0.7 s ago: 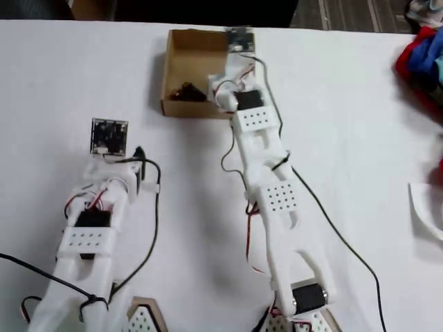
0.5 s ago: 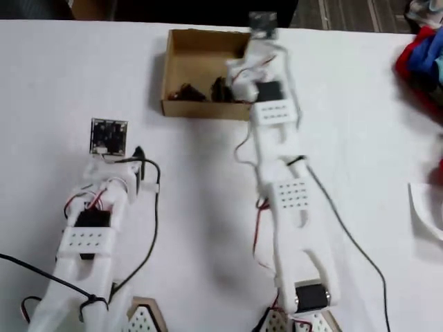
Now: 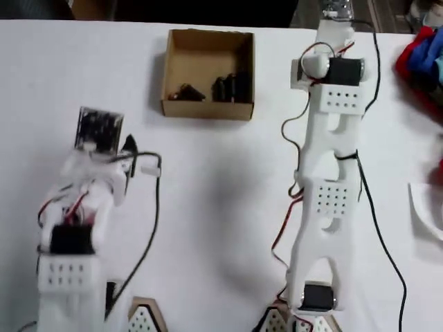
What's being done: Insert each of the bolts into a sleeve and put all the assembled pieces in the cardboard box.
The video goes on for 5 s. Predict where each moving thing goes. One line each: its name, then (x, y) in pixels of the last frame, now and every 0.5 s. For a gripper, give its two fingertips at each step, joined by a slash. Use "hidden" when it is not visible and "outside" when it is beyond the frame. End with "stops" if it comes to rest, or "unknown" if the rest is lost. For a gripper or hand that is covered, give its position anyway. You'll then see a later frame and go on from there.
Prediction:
left gripper: (109, 133)/(130, 134) (84, 144)/(107, 145) (66, 153)/(90, 156) (71, 162)/(92, 163) (79, 177)/(97, 172) (89, 193)/(103, 191) (100, 210)/(109, 210) (101, 212)/(111, 212) stops
right gripper: (316, 90)/(330, 91) (340, 118)/(353, 120) (356, 148)/(369, 151) (341, 186)/(354, 188) (324, 217)/(337, 219) (317, 231)/(328, 232) (311, 246)/(319, 246) stops

